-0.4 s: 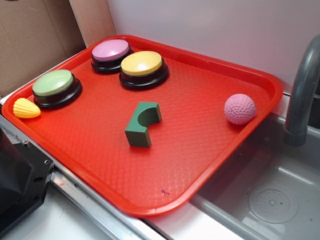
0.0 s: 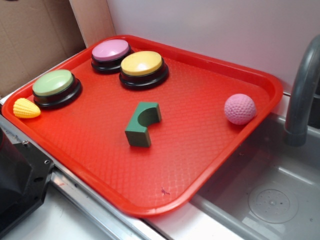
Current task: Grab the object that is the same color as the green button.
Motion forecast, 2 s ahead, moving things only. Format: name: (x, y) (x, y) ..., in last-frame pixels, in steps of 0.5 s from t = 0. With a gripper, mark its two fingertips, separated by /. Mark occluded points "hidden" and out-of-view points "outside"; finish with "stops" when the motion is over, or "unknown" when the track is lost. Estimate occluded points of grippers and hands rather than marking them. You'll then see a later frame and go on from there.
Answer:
green arch block: (142, 124) (142, 124) (142, 124) (139, 126) (131, 117)
robot's right gripper: outside/(15, 2) (96, 70)/(133, 77) (116, 107)/(153, 110) (118, 129)/(153, 132) (123, 127)/(141, 130)

